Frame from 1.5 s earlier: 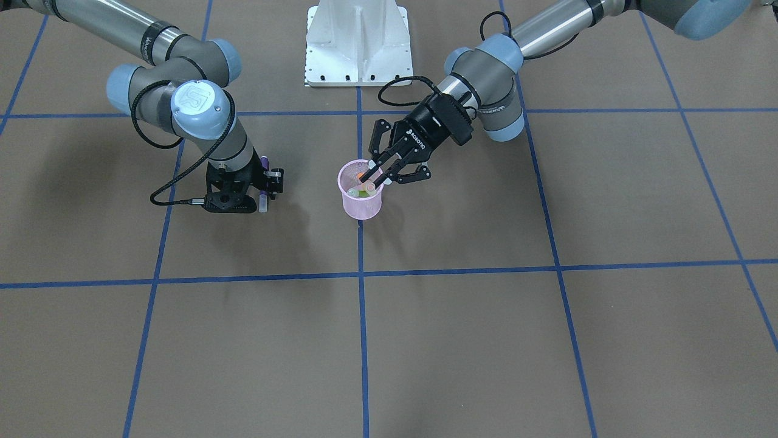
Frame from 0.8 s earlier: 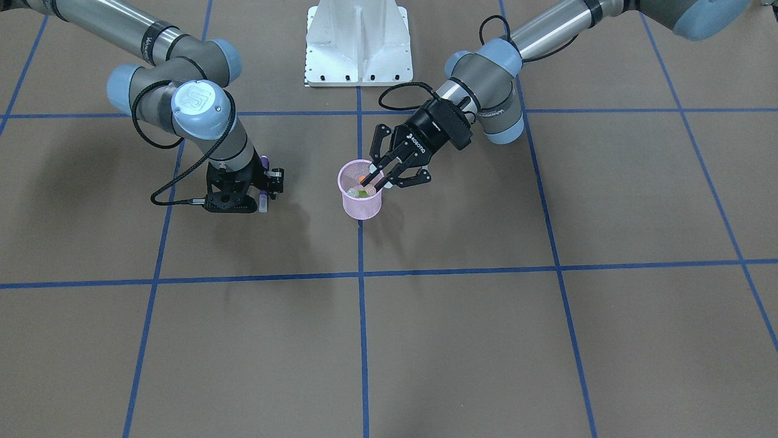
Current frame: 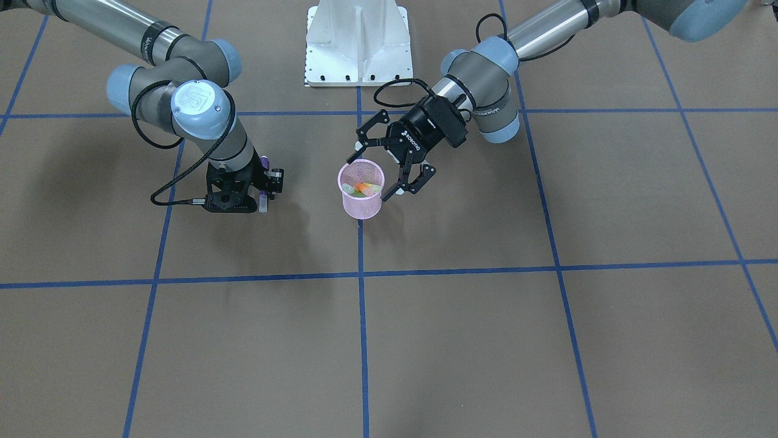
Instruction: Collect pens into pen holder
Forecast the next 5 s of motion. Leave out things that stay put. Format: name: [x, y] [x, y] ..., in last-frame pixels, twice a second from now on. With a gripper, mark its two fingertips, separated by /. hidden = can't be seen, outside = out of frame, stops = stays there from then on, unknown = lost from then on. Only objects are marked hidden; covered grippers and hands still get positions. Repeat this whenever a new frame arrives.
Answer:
purple pen: [264, 185] [264, 185] [264, 185] [264, 185] [265, 185] [268, 187] [279, 192] [292, 198] [322, 184] [359, 161] [361, 165]
robot's left gripper: [377, 199]/[348, 168] [380, 199]/[346, 163] [379, 199]/[346, 162] [379, 199]/[346, 162] [380, 199]/[346, 163] [378, 198]/[346, 164] [402, 216]/[366, 181] [492, 262]/[453, 235] [606, 269]/[567, 248] [623, 268]/[584, 248] [624, 269]/[586, 249]
robot's right gripper: [272, 197]/[247, 197] [273, 196]/[250, 196] [272, 196]/[253, 196] [273, 195]/[254, 195] [272, 195]/[257, 195] [272, 195]/[265, 196] [272, 207]/[264, 209] [284, 210]/[275, 215] [352, 180]/[344, 186] [370, 166]/[362, 172] [369, 169]/[362, 175]

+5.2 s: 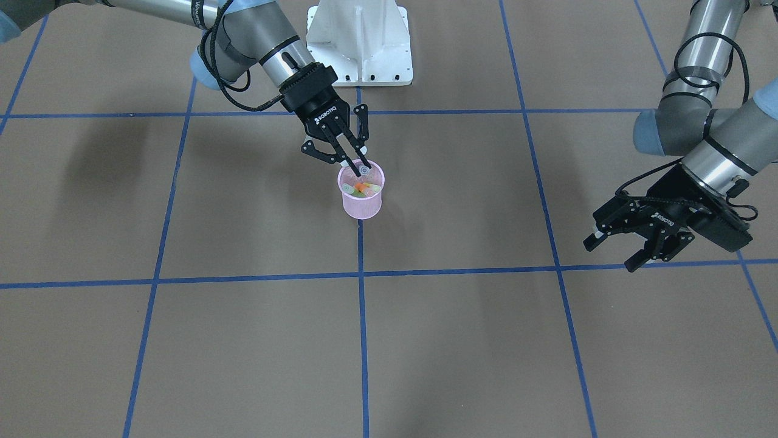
purple pen: [362, 167] [362, 176] [361, 186] [361, 196] stops
robot's left gripper: [624, 269]/[586, 249] [625, 270]/[587, 251] [626, 271]/[588, 252] [635, 273]/[596, 254] [715, 278]/[672, 261] outside/[777, 275] outside outside outside outside outside
robot's right gripper: [369, 170]/[362, 175] [368, 174]/[361, 179] [369, 176]/[362, 182] [385, 155]/[349, 180] [364, 157]/[320, 182] [241, 191]/[186, 198] [169, 211]/[112, 207] [80, 228]/[16, 228] outside outside outside

